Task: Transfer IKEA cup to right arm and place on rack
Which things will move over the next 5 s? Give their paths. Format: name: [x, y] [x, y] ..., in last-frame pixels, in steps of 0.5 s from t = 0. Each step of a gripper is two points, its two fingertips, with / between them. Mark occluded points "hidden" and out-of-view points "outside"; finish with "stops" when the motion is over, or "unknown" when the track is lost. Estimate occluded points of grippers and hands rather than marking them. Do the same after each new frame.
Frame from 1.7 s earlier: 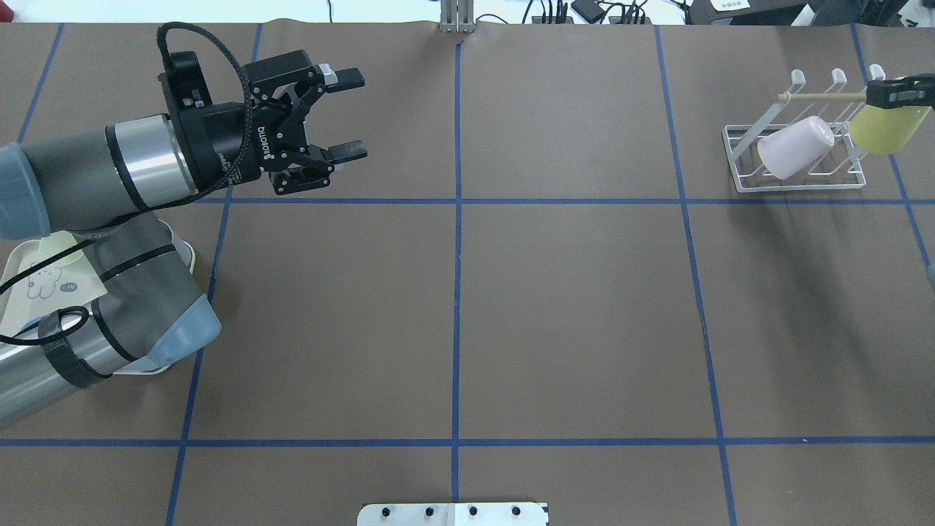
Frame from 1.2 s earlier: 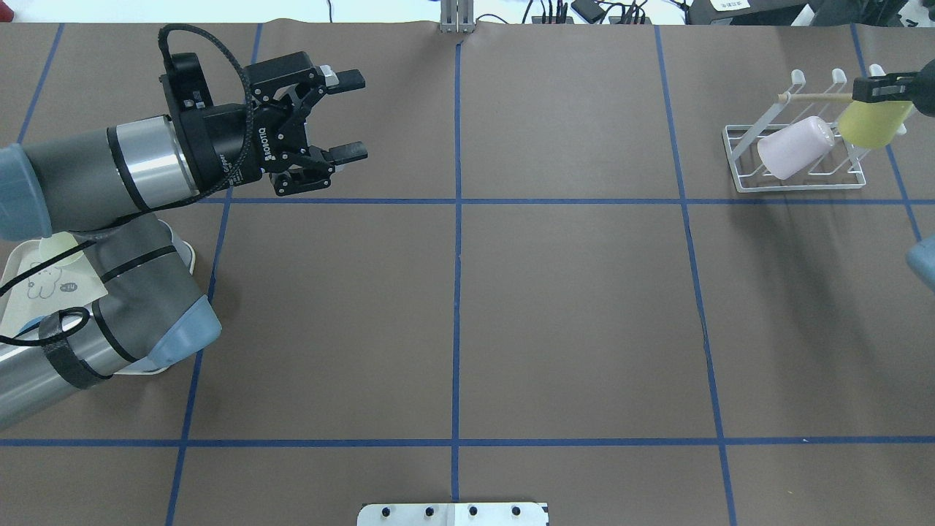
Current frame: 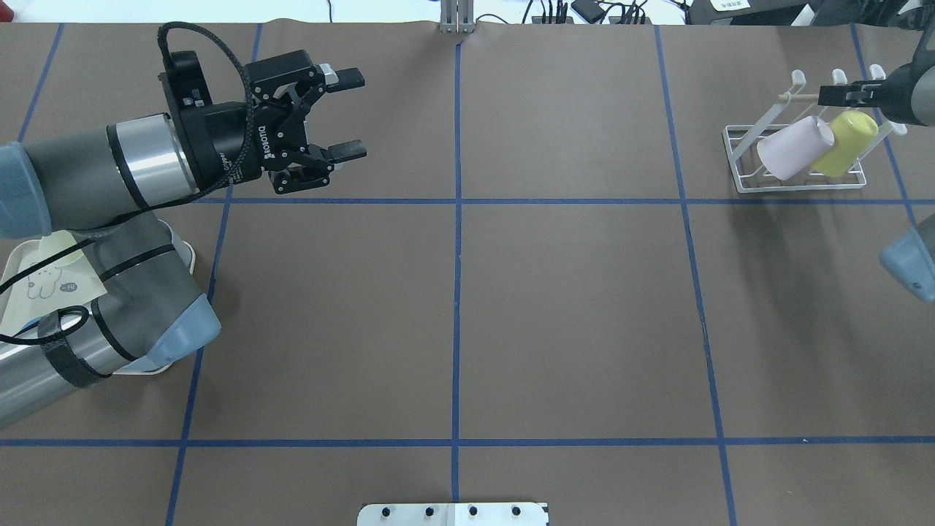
white cup: [77, 248] hidden [77, 248] [77, 248] [77, 248] [77, 248] [77, 248] [77, 248] [75, 249] [45, 214] [71, 149]
robot's left gripper: [362, 145]/[361, 81] [305, 162]/[309, 116] [154, 155]/[173, 145] outside/[35, 160] outside/[18, 185] outside/[27, 198] [13, 218]/[59, 225] [31, 237]/[70, 244] [52, 250]/[59, 251] [5, 216]/[6, 216] outside/[0, 149]
robot's right gripper: [824, 94]/[880, 90] [802, 84]/[861, 83] [759, 97]/[813, 102] [706, 146]/[756, 154] [681, 164]/[731, 172] [679, 165]/[729, 172] [677, 169]/[727, 175] [673, 175]/[724, 180] [667, 181]/[717, 186] [657, 187]/[707, 191] [627, 184]/[675, 195]

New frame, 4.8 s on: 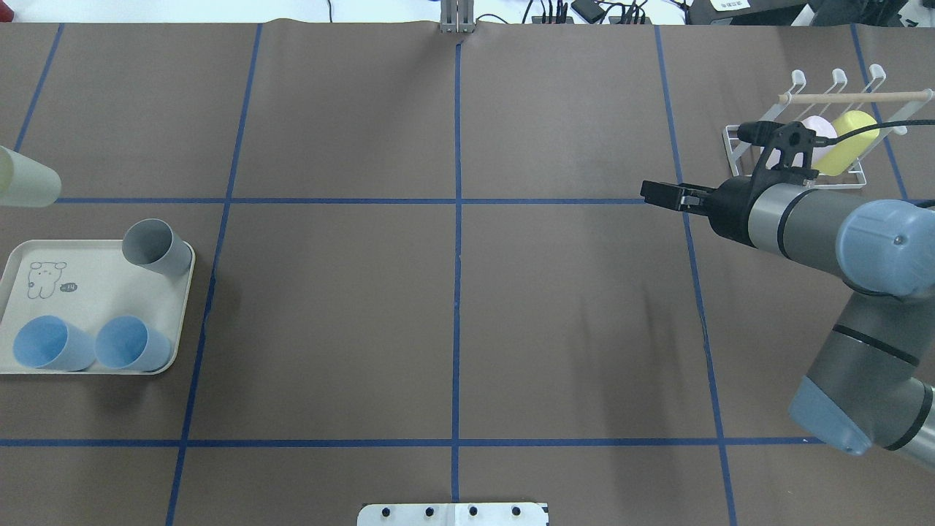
white cup: [20, 177] [144, 115] [287, 89] [385, 81] [409, 101] [420, 122] [433, 141] [452, 169] [466, 186] [477, 189] [488, 191]
robot's left gripper: outside [118, 129]/[119, 129] [316, 115]/[316, 113] [370, 107]/[370, 105] [396, 139]/[396, 137] [402, 156]/[402, 154] [416, 178]/[415, 176] [434, 205]/[434, 203] [448, 222]/[447, 220] [458, 226]/[458, 224] [468, 226]/[468, 224]
robot's right gripper: [643, 188]/[693, 194] [606, 170]/[651, 190] [592, 151]/[624, 190] [604, 118]/[605, 188] [577, 132]/[574, 207] [528, 148]/[529, 225] [509, 138]/[509, 218] [511, 131]/[510, 212] [519, 125]/[516, 207] stops

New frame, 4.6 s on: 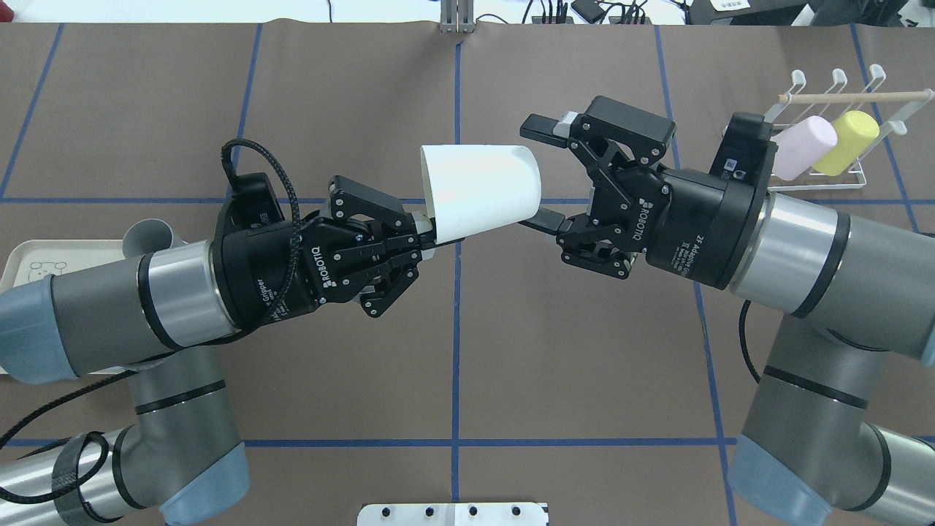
white cup: [481, 190] [491, 191] [498, 191] [498, 194] [510, 192] [563, 174] [616, 157] [696, 143] [834, 136] [933, 140] [927, 159]
robot's left gripper: [461, 225]/[461, 223] [470, 227]/[470, 225] [476, 226]/[476, 224] [479, 226]/[479, 224] [480, 236]/[478, 208] [455, 244]/[448, 166] [426, 217]/[434, 150] [395, 193]/[431, 153] [369, 171]/[418, 161] [321, 157]/[377, 171] [260, 140]/[320, 156]
robot's right gripper: [523, 128]/[520, 208] [519, 131]/[517, 211] [517, 138]/[515, 217] [508, 148]/[508, 208] [507, 149]/[506, 206] [529, 141]/[527, 195] [603, 144]/[612, 180] [704, 89]/[729, 113] [897, 63]/outside outside outside

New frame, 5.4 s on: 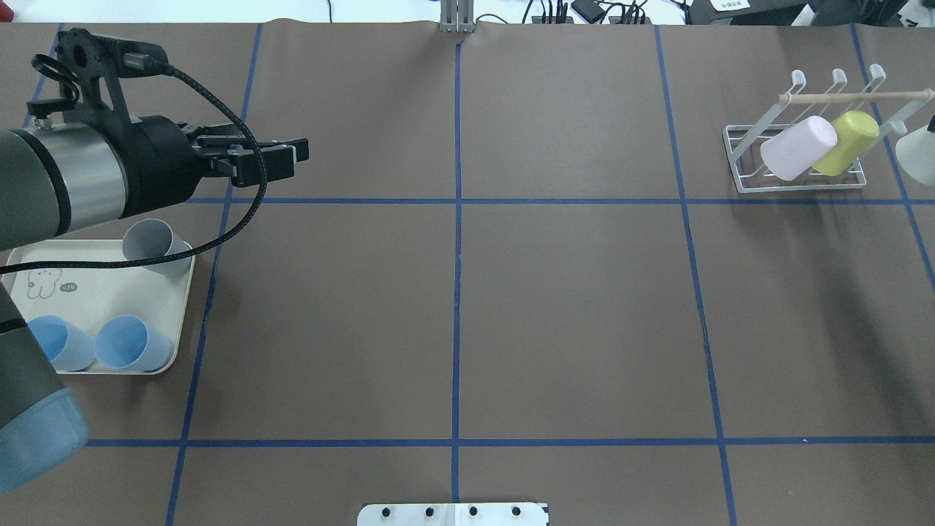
white cup: [923, 155] [929, 135] [932, 124] [927, 118] [924, 121] [920, 123] [917, 125] [912, 128] [888, 144] stops
robot's left gripper: [242, 132]/[303, 147] [237, 121]/[299, 135] [239, 117]/[300, 131] [238, 116]/[300, 130] [237, 116]/[299, 130] [237, 117]/[299, 131] [238, 116]/[300, 130] [237, 115]/[299, 129] [233, 112]/[296, 126] [146, 102]/[213, 125] [8, 120]/[78, 156]
robot's right gripper: [932, 123]/outside outside outside outside [933, 90]/outside [920, 90]/outside [913, 92]/outside [908, 100]/outside [899, 105]/outside [846, 105]/[896, 123] [780, 162]/[828, 178]

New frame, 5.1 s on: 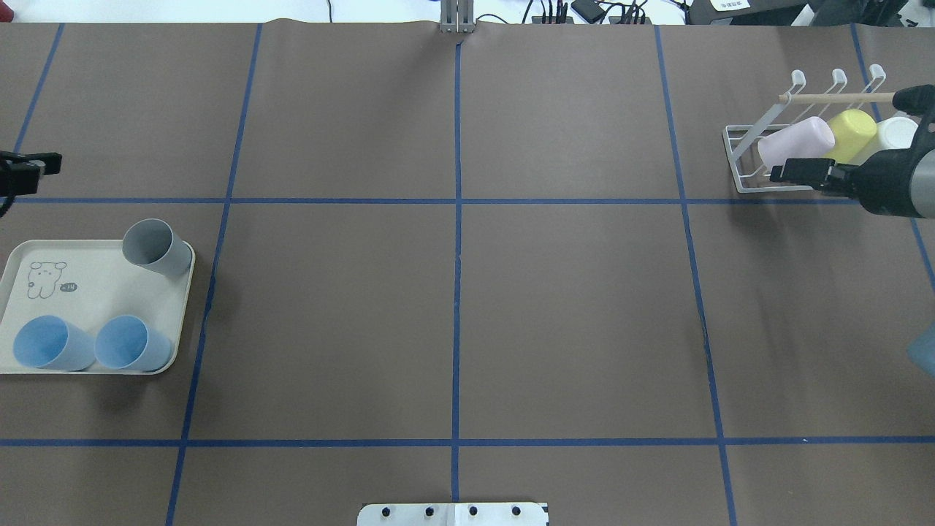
light blue cup: [54, 343] [54, 343] [54, 343] [54, 343] [54, 343] [54, 343] [54, 343] [54, 343] [54, 343] [65, 289] [83, 198]
robot's left gripper: outside/[59, 164] outside outside outside outside/[11, 294] outside/[37, 311] outside/[44, 327] [9, 327]/[49, 340] [29, 338]/[45, 343] [24, 322]/[25, 322] outside
robot's right gripper: [774, 176]/[822, 188] [757, 242]/[804, 234] [725, 264]/[766, 251] [733, 265]/[775, 253] [739, 253]/[783, 245] [740, 251]/[785, 245] [741, 251]/[786, 245] [742, 251]/[787, 245] [744, 250]/[789, 244] [745, 252]/[791, 246] [735, 241]/[781, 239]

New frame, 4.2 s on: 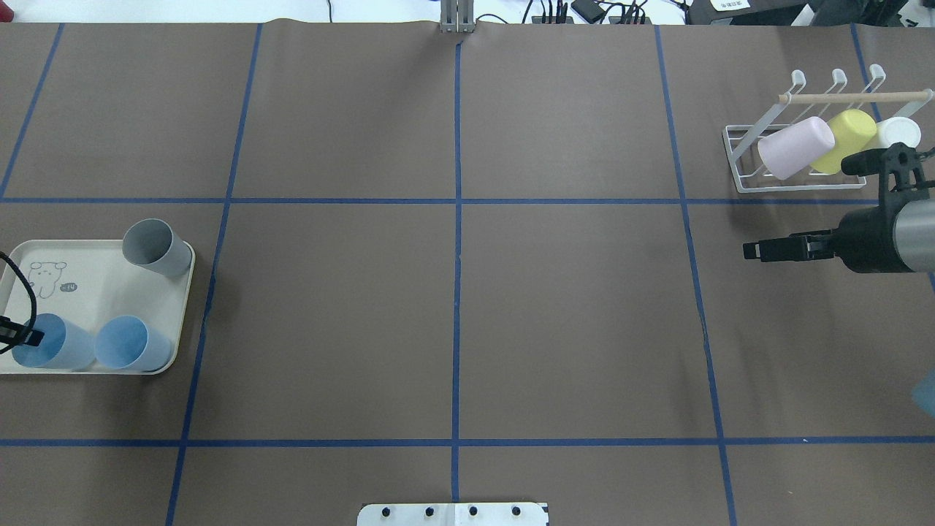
light blue cup: [54, 342] [72, 251] [90, 160] [175, 117] [290, 98] [369, 84] [382, 78] [395, 63] [400, 62] [405, 62] [415, 63]
robot's left gripper: [38, 338]/[39, 339] outside [18, 172]/[19, 171] [190, 126]/[191, 126] [310, 104]/[311, 103] [360, 112]/[360, 111] [378, 106]/[377, 104] [392, 94]/[391, 92] [397, 92]/[397, 90] [403, 93]/[402, 91] [413, 90]/[413, 88]
robot's right gripper: [745, 251]/[790, 245] [745, 251]/[790, 245] [717, 224]/[762, 228] [668, 179]/[709, 200] [647, 151]/[679, 187] [623, 122]/[650, 173] [586, 114]/[610, 174] [560, 113]/[583, 177] [550, 111]/[571, 177] [536, 117]/[552, 184] [528, 110]/[538, 181]

